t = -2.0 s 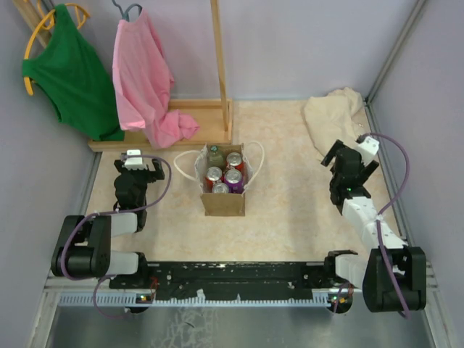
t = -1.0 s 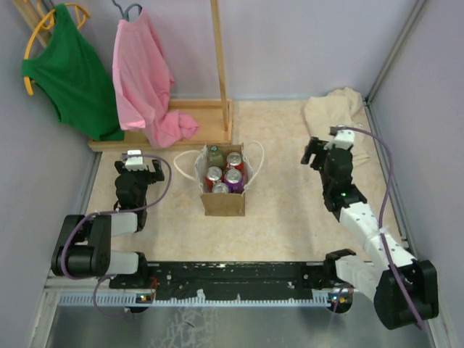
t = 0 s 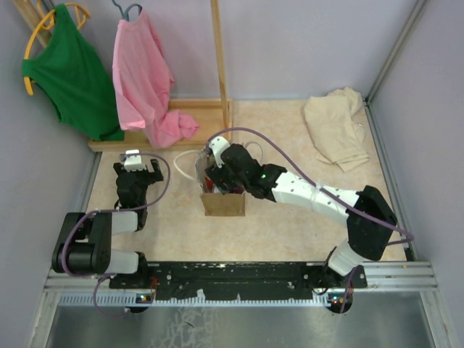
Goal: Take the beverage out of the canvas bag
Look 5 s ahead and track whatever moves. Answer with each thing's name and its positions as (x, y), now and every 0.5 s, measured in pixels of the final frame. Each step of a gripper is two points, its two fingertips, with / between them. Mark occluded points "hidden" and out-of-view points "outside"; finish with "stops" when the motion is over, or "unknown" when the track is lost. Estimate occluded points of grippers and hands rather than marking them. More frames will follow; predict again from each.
robot's right gripper: (218, 180)/(233, 166) (222, 199)/(237, 183) (219, 204)/(233, 189) (211, 201)/(225, 188) (209, 197)/(223, 186) (213, 200)/(228, 189) (214, 201)/(228, 190) (215, 202)/(228, 191) (215, 202)/(228, 191) (216, 200)/(229, 189) (212, 193)/(226, 181)

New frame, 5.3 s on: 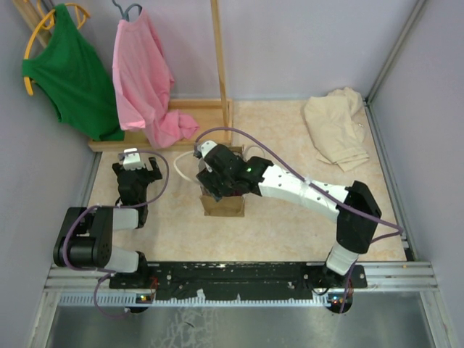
robot's right gripper: (213, 191)/(227, 179) (220, 162)/(235, 150) (279, 108)/(300, 104) (286, 136)/(303, 134) (290, 139)/(306, 139) (290, 134)/(311, 135) (292, 127)/(316, 128) (248, 103)/(272, 96) (218, 172)/(239, 156) (223, 192)/(243, 176) (224, 193)/(244, 178)

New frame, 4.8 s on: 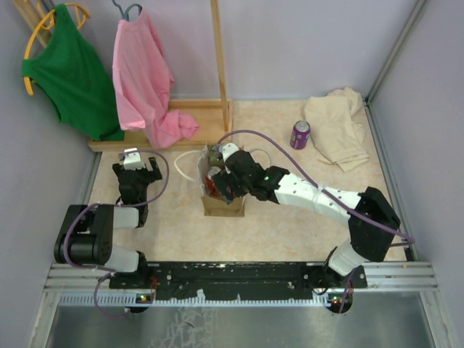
purple soda can: (234, 182) hidden hidden hidden hidden hidden (235, 168) hidden hidden hidden (274, 131)
robot's right gripper: (225, 193)/(245, 178) (223, 194)/(242, 180) (224, 191)/(244, 178) (227, 185)/(243, 175) (226, 183)/(240, 174) (228, 182)/(242, 173) (227, 163)/(243, 153) (228, 140)/(246, 130) (262, 99)/(283, 94) (276, 106)/(294, 103) (267, 126)/(283, 123)

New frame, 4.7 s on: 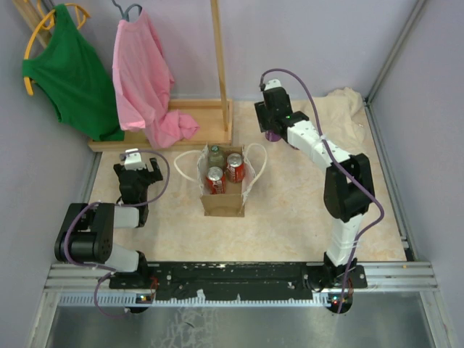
robot's right gripper: (267, 122)/(283, 118) (269, 127)/(284, 124) (267, 129)/(282, 126) (263, 129)/(284, 125) (262, 109)/(286, 105) (226, 110)/(252, 99) (208, 160)/(229, 147) (203, 177)/(222, 164) (204, 183)/(223, 170) (205, 187)/(224, 174) (209, 186)/(223, 177)

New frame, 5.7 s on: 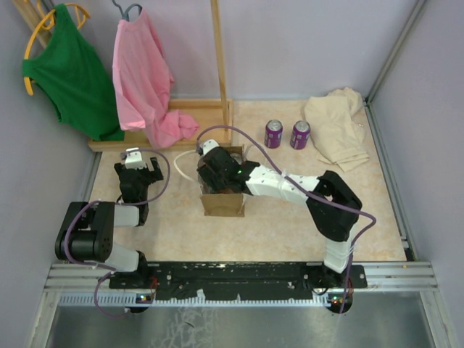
red cola can: (215, 181) hidden hidden hidden hidden (302, 160) (302, 162) (303, 163) (303, 163) (303, 163) hidden
robot's left gripper: (132, 166)/(156, 162) (132, 166)/(156, 162) (132, 166)/(156, 162) (133, 166)/(156, 162) (133, 166)/(156, 162) (133, 166)/(156, 162) (133, 166)/(156, 162) (133, 166)/(156, 162) (133, 164)/(157, 161) (140, 168)/(164, 167) (141, 167)/(164, 166)
robot's right gripper: (212, 184)/(225, 174) (210, 163)/(225, 153) (253, 117)/(274, 110) (301, 141)/(320, 141) (299, 153)/(316, 155) (296, 158)/(313, 161) (295, 160)/(312, 162) (292, 155)/(314, 158) (294, 131)/(320, 135) (274, 129)/(300, 128) (237, 136)/(255, 130)

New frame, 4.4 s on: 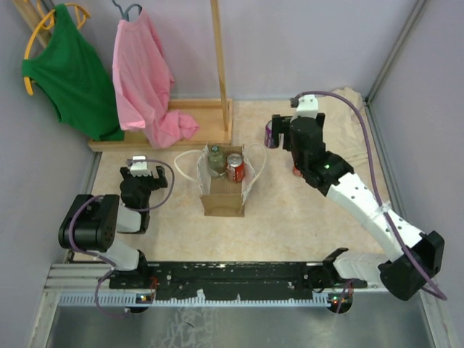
red cola can: (236, 167) (236, 167) (236, 167) (236, 167) (236, 167) (236, 167) (236, 167) (236, 167) (235, 166) (236, 167) (234, 157)
robot's right gripper: (276, 129)/(303, 128) (239, 135)/(258, 129) (224, 155)/(242, 144) (219, 163)/(236, 151) (221, 165)/(238, 153) (222, 164)/(239, 153) (225, 165)/(242, 155) (226, 166)/(241, 156) (226, 163)/(239, 154) (226, 164)/(239, 154) (226, 157)/(239, 147)

